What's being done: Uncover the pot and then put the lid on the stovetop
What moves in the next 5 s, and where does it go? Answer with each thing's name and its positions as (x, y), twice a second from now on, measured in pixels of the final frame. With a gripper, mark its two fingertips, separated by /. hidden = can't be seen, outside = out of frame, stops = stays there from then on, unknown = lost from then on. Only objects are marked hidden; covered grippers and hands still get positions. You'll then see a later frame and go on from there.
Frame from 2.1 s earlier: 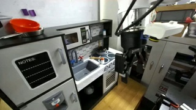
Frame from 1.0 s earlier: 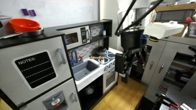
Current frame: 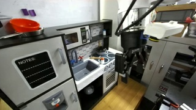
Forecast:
black two-finger robot gripper: (125, 82)/(140, 72) (123, 74)/(139, 66) (123, 69)/(136, 62) (122, 64)/(133, 59) (123, 58)/(130, 54) (121, 47)/(122, 45) (117, 46)/(118, 44) (117, 47)/(118, 45) (114, 48)/(115, 46) (108, 49)/(109, 47) (106, 48)/(106, 46)

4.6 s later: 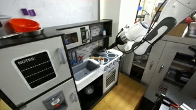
black two-finger robot gripper: (107, 50)/(108, 48) (106, 47)/(106, 45) (104, 45)/(105, 43) (103, 43)/(103, 42) (101, 46)/(104, 45) (99, 48)/(104, 48) (98, 49)/(104, 50) (98, 49)/(105, 50) (99, 49)/(104, 50) (99, 49)/(102, 50) (99, 49)/(101, 50)

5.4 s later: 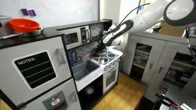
glass pot lid with black knob: (100, 50) (101, 50) (102, 49) (102, 49) (102, 50) (102, 50) (102, 50) (101, 49) (101, 48) (101, 49) (104, 52)
black two-finger robot gripper: (99, 49)/(101, 50) (99, 49)/(102, 50) (99, 49)/(104, 50) (99, 49)/(104, 50) (100, 49)/(105, 50) (99, 49)/(104, 50) (99, 49)/(104, 50) (100, 48)/(102, 49) (100, 47)/(102, 48) (100, 47)/(102, 48) (103, 51)/(105, 51)

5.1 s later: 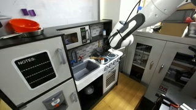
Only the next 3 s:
glass pot lid with black knob: (104, 53) (112, 57) (116, 57) (115, 57) (114, 56) stops
black two-finger robot gripper: (103, 51)/(105, 52) (111, 55)/(114, 55) (115, 55)/(118, 56) (114, 54)/(117, 55) (112, 52)/(117, 54) (110, 51)/(116, 52) (108, 49)/(115, 50)

